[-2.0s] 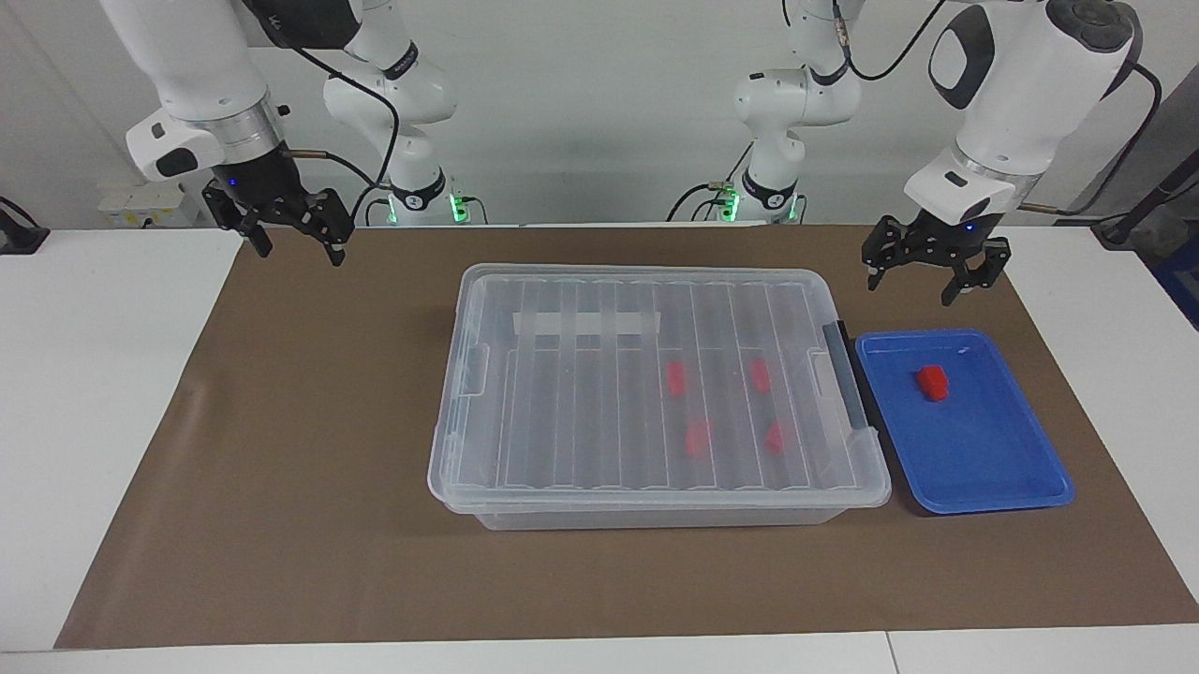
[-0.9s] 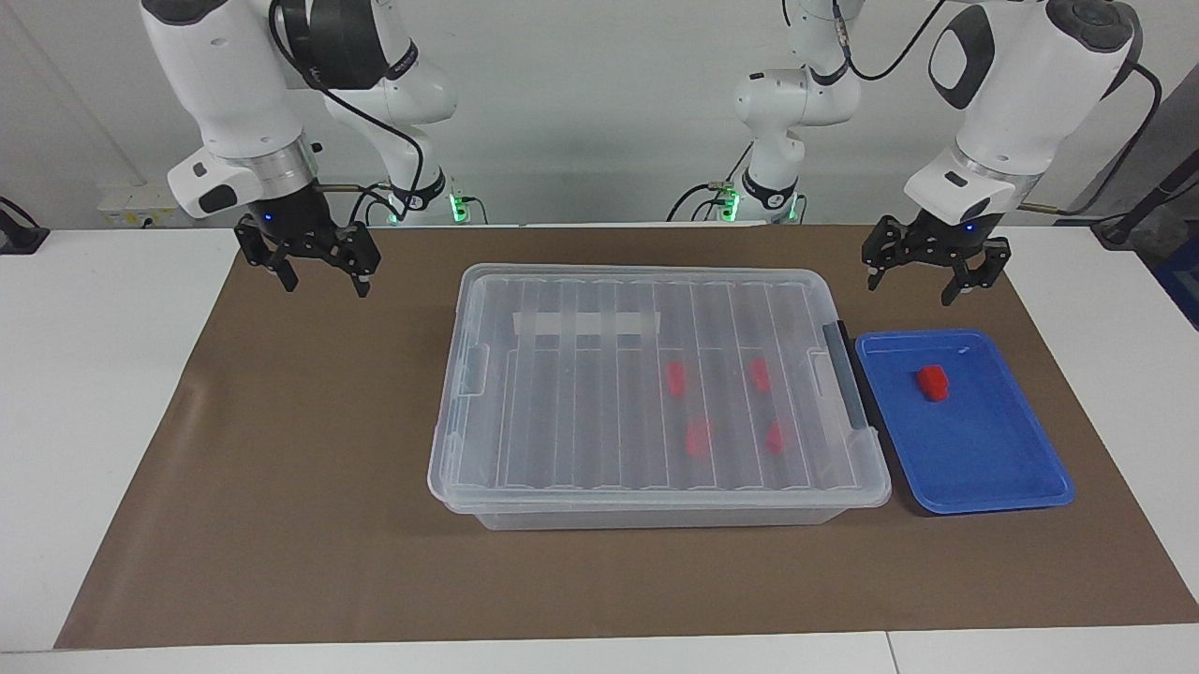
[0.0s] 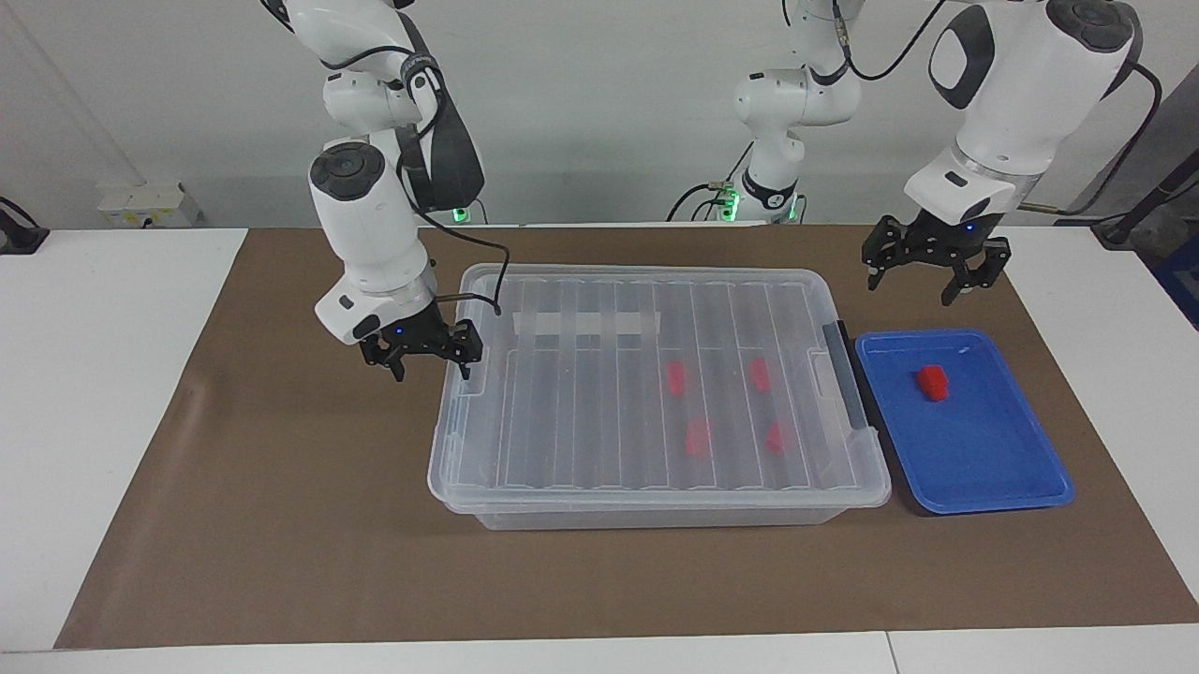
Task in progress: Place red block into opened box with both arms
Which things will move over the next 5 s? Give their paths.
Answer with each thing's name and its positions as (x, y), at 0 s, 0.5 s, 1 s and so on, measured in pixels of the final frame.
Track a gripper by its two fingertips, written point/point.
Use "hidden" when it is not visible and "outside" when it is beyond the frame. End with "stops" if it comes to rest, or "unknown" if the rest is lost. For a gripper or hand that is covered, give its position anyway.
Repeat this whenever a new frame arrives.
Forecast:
clear plastic lid: (652, 382) (652, 382) (640, 382) (558, 382) (534, 381) (489, 380) stops
robot's left gripper: (877, 285)/(946, 298) (877, 285)/(946, 298) (877, 285)/(946, 298) (877, 285)/(946, 298) (877, 285)/(946, 298) (877, 285)/(946, 298) (907, 285)/(975, 294) (962, 271)/(1027, 274) (946, 323)/(1005, 319) (950, 377)/(1001, 370) (923, 386)/(968, 376)
robot's right gripper: (403, 377)/(464, 376) (406, 375)/(466, 373) (374, 383)/(435, 376) (308, 391)/(372, 376) (256, 392)/(320, 369) (240, 391)/(305, 367) (241, 348)/(310, 333) (264, 290)/(333, 294) (253, 252)/(322, 260) (267, 252)/(336, 259) (275, 256)/(343, 263)

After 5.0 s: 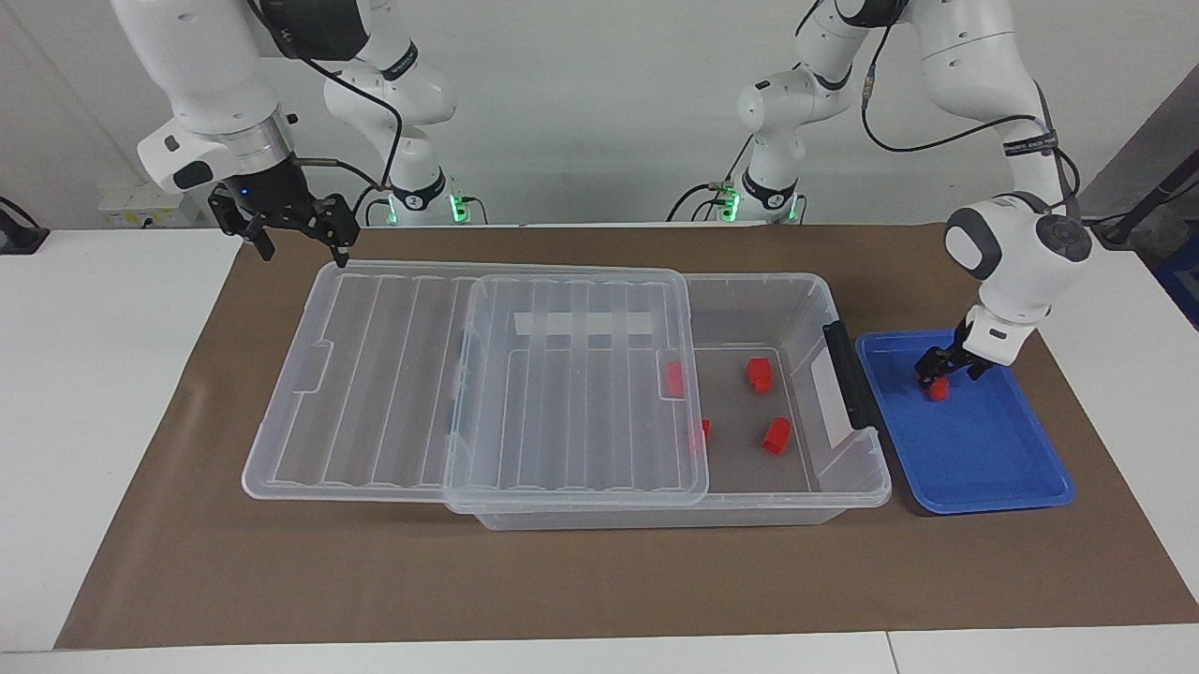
red block: (933, 382) (933, 382) (933, 382) (935, 381) (939, 361) (875, 338) (788, 343) (760, 369) (741, 396) (733, 404) (732, 404)
robot's left gripper: (924, 386)/(969, 376) (913, 383)/(957, 374) (915, 383)/(951, 376) (922, 383)/(938, 380) (934, 355)/(952, 352) (852, 336)/(866, 326) (770, 350)/(785, 339) (740, 378)/(755, 369) (725, 408)/(741, 400) stops
robot's right gripper: (275, 256)/(343, 263) (279, 256)/(346, 262) (277, 256)/(345, 263) (277, 256)/(345, 263) (277, 256)/(345, 263) (272, 265)/(335, 272) (268, 310)/(282, 312) (258, 353)/(259, 353) (260, 382)/(261, 382) (270, 387)/(271, 387) (272, 387)/(273, 387)

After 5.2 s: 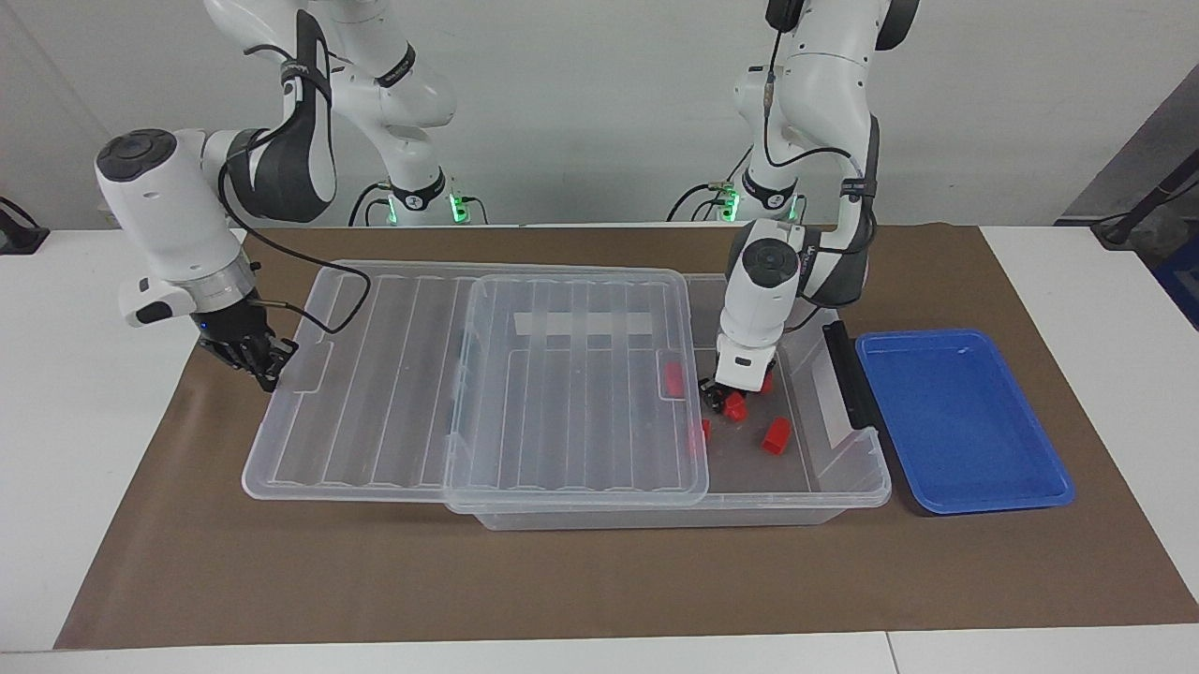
clear plastic lid: (489, 380) (489, 380) (489, 380) (491, 380) (514, 381) (560, 382) (599, 382) (627, 382) (638, 382) (646, 382) (652, 382)
robot's left gripper: (719, 410)/(739, 399) (709, 408)/(750, 387) (721, 392)/(763, 368) (793, 347)/(843, 325) (861, 283)/(919, 265) (900, 248)/(963, 238) (891, 258)/(954, 250) (911, 254)/(976, 253) (899, 255)/(963, 257) stops
robot's right gripper: (272, 387)/(273, 387) (272, 387)/(273, 387) (272, 387)/(273, 387) (274, 387)/(275, 387) (302, 388)/(302, 388) (352, 383)/(352, 383) (392, 376)/(393, 376) (420, 371)/(421, 370) (432, 368)/(433, 368) (437, 367)/(438, 366) (442, 365)/(443, 365)

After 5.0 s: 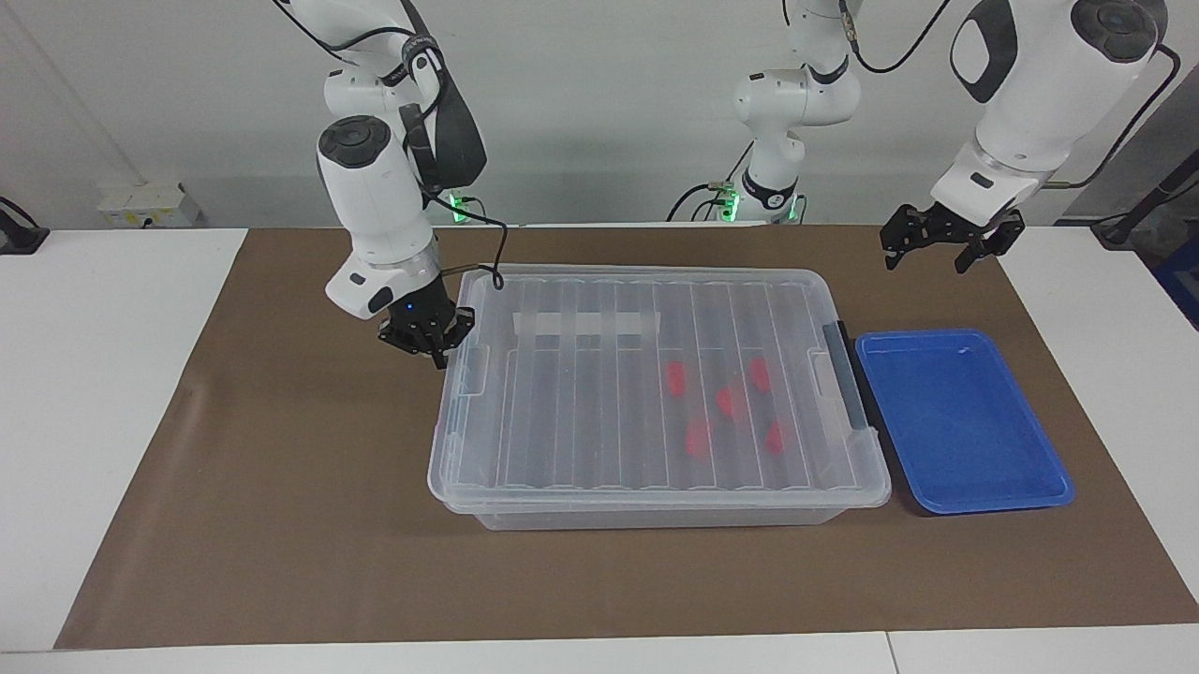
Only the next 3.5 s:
robot's right gripper: (442, 365)/(443, 365) (440, 363)/(440, 363) (402, 329)/(403, 329) (386, 331)/(387, 331) (301, 297)/(346, 306) (261, 254)/(325, 268) (266, 245)/(329, 259) (267, 244)/(331, 256)

